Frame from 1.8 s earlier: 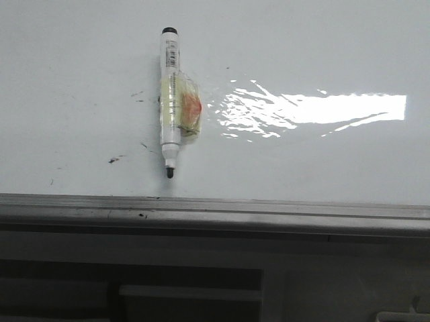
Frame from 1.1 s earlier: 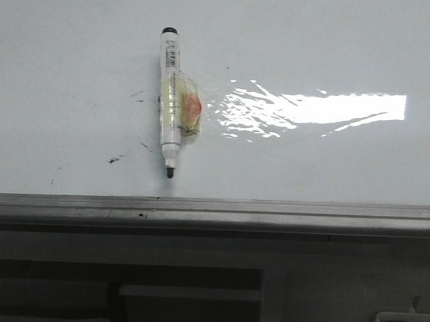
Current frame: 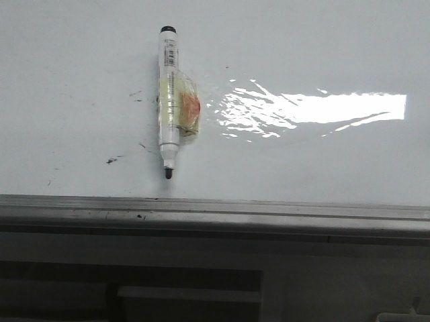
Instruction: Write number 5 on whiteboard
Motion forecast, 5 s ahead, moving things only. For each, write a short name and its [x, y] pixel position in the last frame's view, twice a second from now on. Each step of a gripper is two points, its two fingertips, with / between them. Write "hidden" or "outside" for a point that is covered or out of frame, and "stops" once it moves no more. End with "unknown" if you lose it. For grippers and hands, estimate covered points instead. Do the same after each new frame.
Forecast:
white marker with taped red magnet: [171, 103] [171, 103] [171, 103] [171, 103] [171, 103] [171, 103] [165, 86] [170, 68] [196, 56] [194, 79] [187, 60]
left gripper: outside outside [84, 89]/[36, 107] [142, 110]/[89, 125] [171, 102]/[117, 120] [184, 125]/[143, 138] [165, 144]/[141, 139] [145, 154]/[132, 126] [173, 142]/[158, 111] [169, 161]/[154, 127] [183, 136]/[156, 101]
right gripper: outside outside outside outside outside outside outside outside [160, 30]/[198, 20] [169, 86]/[205, 72] [159, 57]/[195, 48]

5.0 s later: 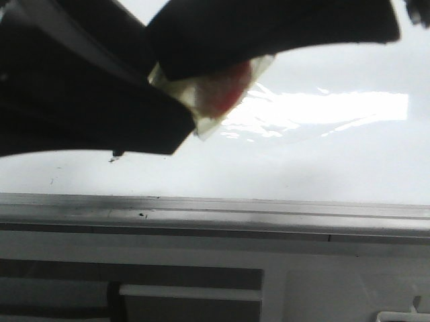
white marker with taped red magnet: [187, 60] [233, 33] [279, 5] [270, 33] [270, 72] [305, 75] [238, 147] [278, 65] [283, 34] [269, 51] [284, 47]
right gripper: [159, 57]/[195, 48] [211, 30]/[242, 24] [263, 3]/[289, 0] [252, 31]/[279, 30] [249, 74]/[279, 71] [287, 76]/[316, 72] [216, 150]/[245, 146] [260, 61]/[287, 59] [267, 28]/[294, 26] [250, 48]/[278, 44] [267, 43]/[294, 40]

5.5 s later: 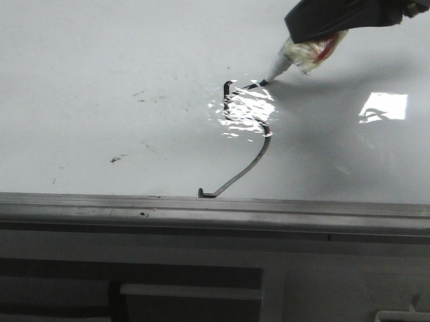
white marker with taped red magnet: [307, 38] [221, 9] [196, 16] [188, 31] [179, 37] [147, 45] [112, 66] [143, 88] [145, 92] stops
left gripper: outside [16, 3]/[3, 1] [99, 59]/[77, 41] [181, 117]/[150, 82] [172, 121]/[144, 90] [149, 120]/[121, 101] [126, 122]/[94, 119] [158, 137]/[127, 139] [173, 133]/[137, 144] [179, 82]/[110, 101] outside
right gripper: [291, 32]/[317, 29] outside outside [177, 29]/[211, 14] [175, 32]/[208, 16] outside outside outside outside outside outside

